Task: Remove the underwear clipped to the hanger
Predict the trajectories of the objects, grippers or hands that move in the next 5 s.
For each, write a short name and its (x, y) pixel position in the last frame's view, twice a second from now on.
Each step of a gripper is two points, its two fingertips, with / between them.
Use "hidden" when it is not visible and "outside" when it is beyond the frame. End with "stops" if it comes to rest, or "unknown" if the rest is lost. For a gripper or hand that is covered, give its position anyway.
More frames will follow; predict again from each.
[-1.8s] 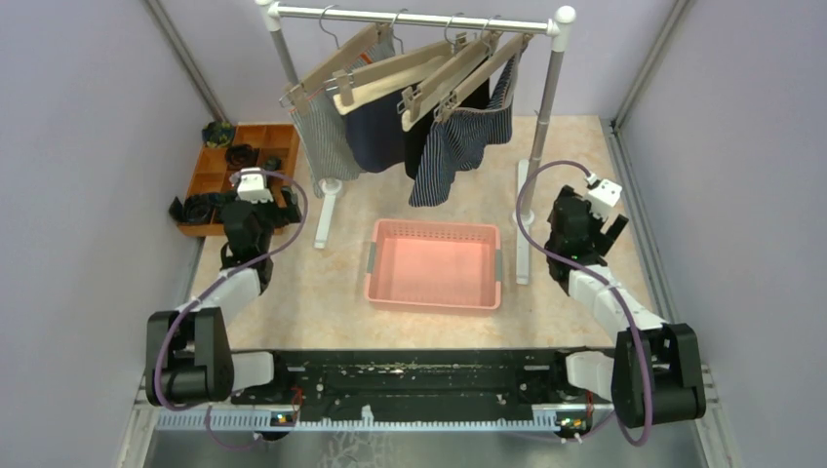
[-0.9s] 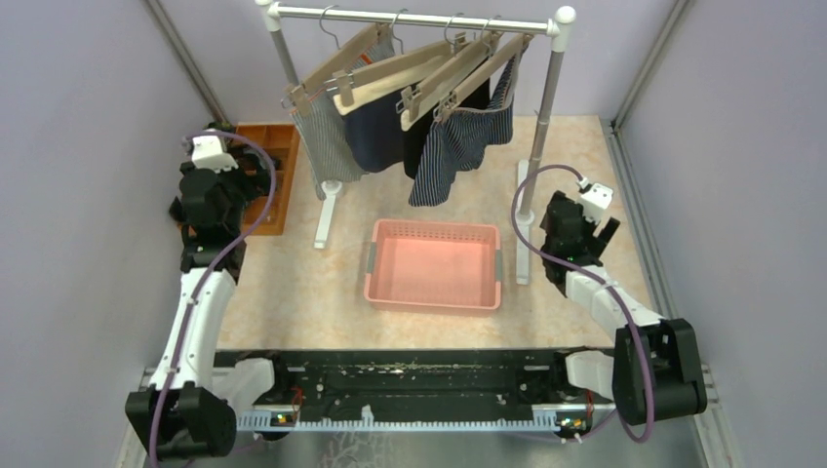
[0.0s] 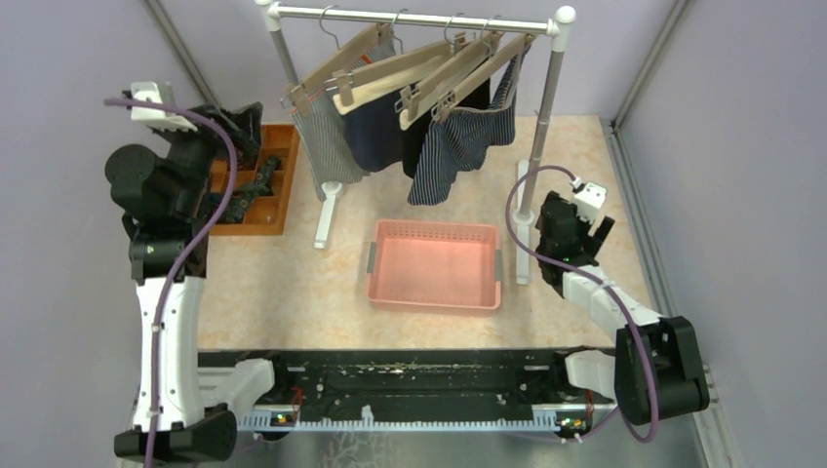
wooden clip hanger: (335, 65) (335, 65) (336, 64) (337, 63) (338, 63) (338, 63) (339, 62) (337, 56) (328, 49) (320, 48) (317, 48)
grey striped underwear: (336, 119) (336, 119) (337, 119) (338, 119) (339, 119) (341, 119) (342, 119) (342, 99) stops
robot's left gripper: (212, 105)/(255, 103) (248, 70)/(286, 78) (267, 63)/(300, 75) (290, 50)/(325, 60) (307, 42)/(344, 52) (303, 49)/(342, 57) (299, 44)/(338, 52) (306, 51)/(341, 57) (333, 55)/(334, 56) (325, 62)/(327, 63) (318, 49)/(320, 49)
robot's right gripper: (558, 215)/(595, 232) (555, 214)/(592, 231) (553, 214)/(590, 230) (550, 214)/(587, 229) (548, 214)/(585, 229) (545, 214)/(583, 228) (543, 215)/(581, 227) (542, 213)/(580, 226) (538, 213)/(576, 224) stops

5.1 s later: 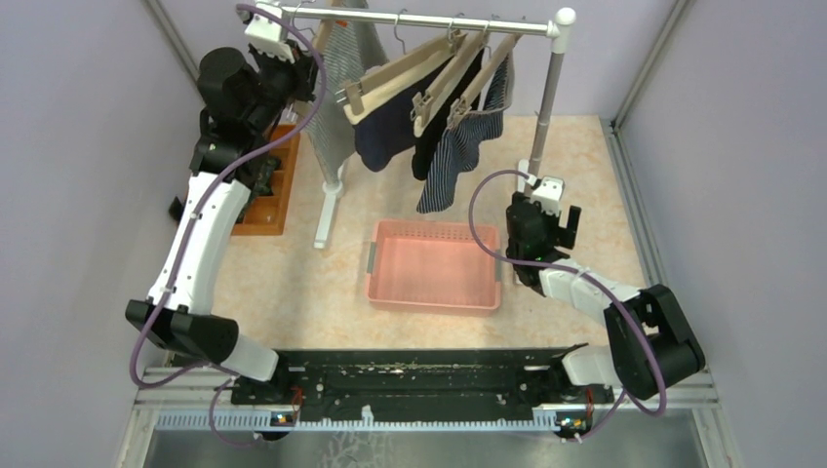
wooden clip hanger: (317, 48) (303, 117) (293, 175) (288, 216) (303, 235) (324, 249) (345, 262) (351, 259) (353, 252) stops
grey striped underwear: (339, 94) (324, 164) (312, 220) (304, 254) (318, 271) (339, 283) (359, 296) (365, 295) (365, 290) stops
robot's left gripper: (316, 54)/(318, 54) (300, 112)/(302, 112) (285, 175)/(287, 175) (289, 205)/(290, 206) (308, 267)/(309, 268) (322, 279)/(323, 280) (336, 277)/(336, 278) (336, 279)/(337, 280) (342, 263)/(342, 264) stops
robot's right gripper: (535, 211)/(573, 221) (530, 212)/(569, 221) (510, 197)/(551, 201) (480, 204)/(520, 197) (462, 218)/(497, 205) (437, 234)/(459, 211) (421, 253)/(430, 215) (407, 242)/(407, 204) (405, 242)/(402, 205) (402, 240)/(399, 208) (400, 231)/(399, 211)

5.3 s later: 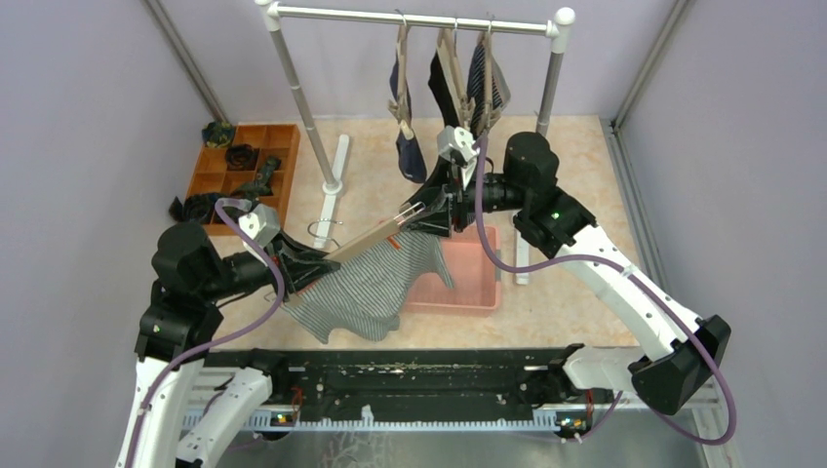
wooden clip hanger: (353, 247) (353, 247) (351, 247) (349, 242) (347, 227) (349, 210) (355, 196) (359, 190) (362, 191) stops
grey striped underwear: (366, 286) (366, 286) (367, 287) (353, 301) (342, 304) (344, 298) (349, 292) (352, 286) (354, 287) (354, 287) (357, 280)
robot's left gripper: (339, 260)/(339, 262) (338, 260)/(339, 261) (338, 259)/(339, 260) (338, 259)/(339, 260) (337, 240)/(338, 241) (335, 232)/(336, 233) (348, 211)/(349, 213) (349, 206)/(349, 207) (351, 207)/(352, 209) (352, 209)/(352, 210) (350, 197)/(352, 205)
robot's right gripper: (399, 227)/(399, 211) (399, 228)/(399, 206) (397, 219)/(397, 210) (399, 218)/(399, 211) (422, 220)/(443, 177) (407, 221)/(420, 189) (387, 205)/(387, 165) (363, 197)/(362, 166) (359, 191)/(359, 170) (359, 181)/(359, 176) (363, 179)/(363, 174)

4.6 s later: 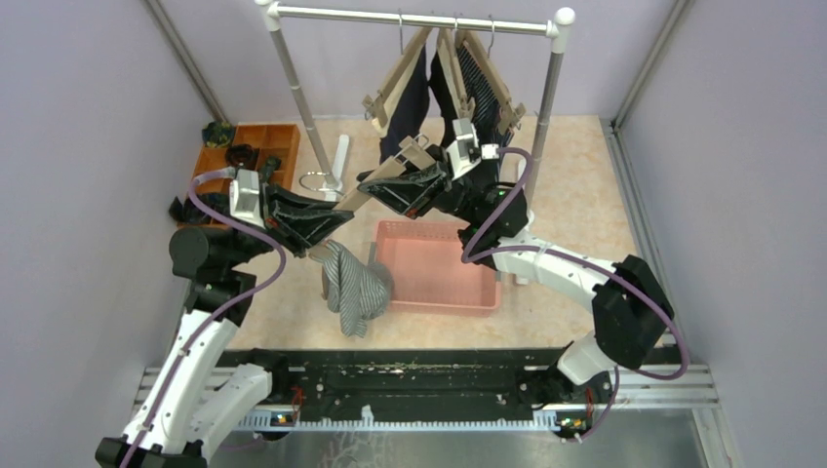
wooden clip hanger: (363, 191) (368, 187) (385, 181) (402, 180) (412, 182) (425, 181) (426, 183) stops
grey striped underwear: (354, 287) (358, 277) (367, 268) (379, 268) (387, 270) (392, 267) (396, 270) (399, 274) stops
robot's left gripper: (352, 209)/(352, 210) (347, 190)/(348, 198) (341, 205)/(342, 211) (345, 200)/(346, 202) (355, 222)/(356, 229) (358, 217)/(357, 261) (346, 186)/(359, 230) (355, 191)/(364, 233) (363, 200)/(365, 234) (365, 211)/(365, 223) (366, 214)/(366, 224)
robot's right gripper: (359, 180)/(359, 176) (364, 177)/(364, 173) (387, 163)/(387, 158) (400, 165)/(400, 161) (410, 170)/(410, 165) (424, 170)/(424, 165) (428, 167)/(429, 162) (426, 170)/(426, 165) stops

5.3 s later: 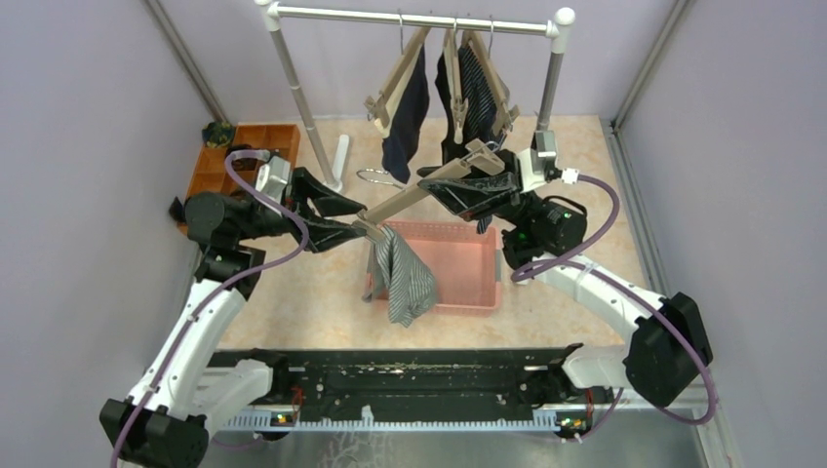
wooden clip hanger: (423, 189) (418, 190) (422, 189) (423, 189) (422, 189) (421, 189) (420, 187) (419, 184) (428, 178) (435, 172) (424, 176)
grey striped underwear: (403, 277) (402, 276) (402, 276) (401, 275) (401, 276) (401, 277) (399, 276) (398, 274) (392, 261) (387, 248) (385, 252)
robot's left gripper: (366, 209)/(366, 229) (366, 206)/(366, 234) (368, 211)/(369, 225) (367, 208)/(366, 226) (368, 214)/(367, 225) (369, 213)/(367, 228) (370, 216)/(368, 226) (370, 212)/(368, 223) (365, 176)/(363, 189) (364, 169)/(364, 181) (363, 175)/(364, 192)
robot's right gripper: (421, 176)/(420, 170) (416, 178)/(416, 173) (420, 178)/(420, 173) (421, 178)/(421, 173) (421, 178)/(421, 173) (420, 177)/(419, 171) (415, 173)/(415, 168) (416, 171)/(416, 166) (437, 160)/(438, 154) (440, 164)/(442, 159) (430, 169)/(431, 164)

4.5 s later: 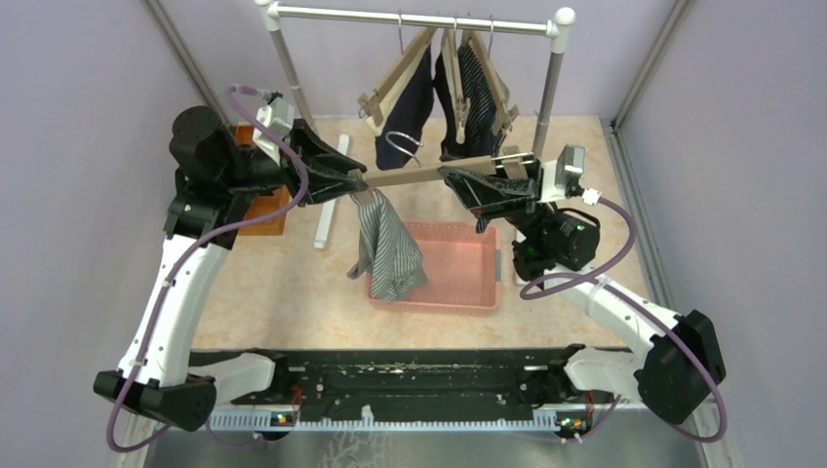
wooden clip hanger: (435, 172) (424, 176) (412, 181) (424, 180) (428, 180) (428, 180) (425, 180) (410, 187) (396, 185) (390, 176) (379, 164)
grey striped underwear: (388, 248) (385, 253) (383, 257) (388, 252) (394, 257) (399, 271) (415, 277) stops
robot's left gripper: (364, 170)/(365, 181) (363, 175)/(364, 192) (361, 176)/(363, 208) (361, 177)/(364, 207) (365, 184)/(366, 202) (366, 200)/(366, 205) (368, 184)/(364, 228) (365, 177)/(364, 213) (365, 181)/(365, 208) (365, 193)/(365, 195) (357, 190)/(357, 191)
robot's right gripper: (440, 164)/(441, 159) (428, 171)/(429, 165) (410, 173)/(411, 167) (431, 171)/(432, 165) (430, 170)/(431, 164) (430, 171)/(431, 165) (428, 171)/(429, 165) (413, 177)/(413, 172) (393, 176)/(393, 170) (385, 167)/(385, 162) (387, 162)/(389, 154)

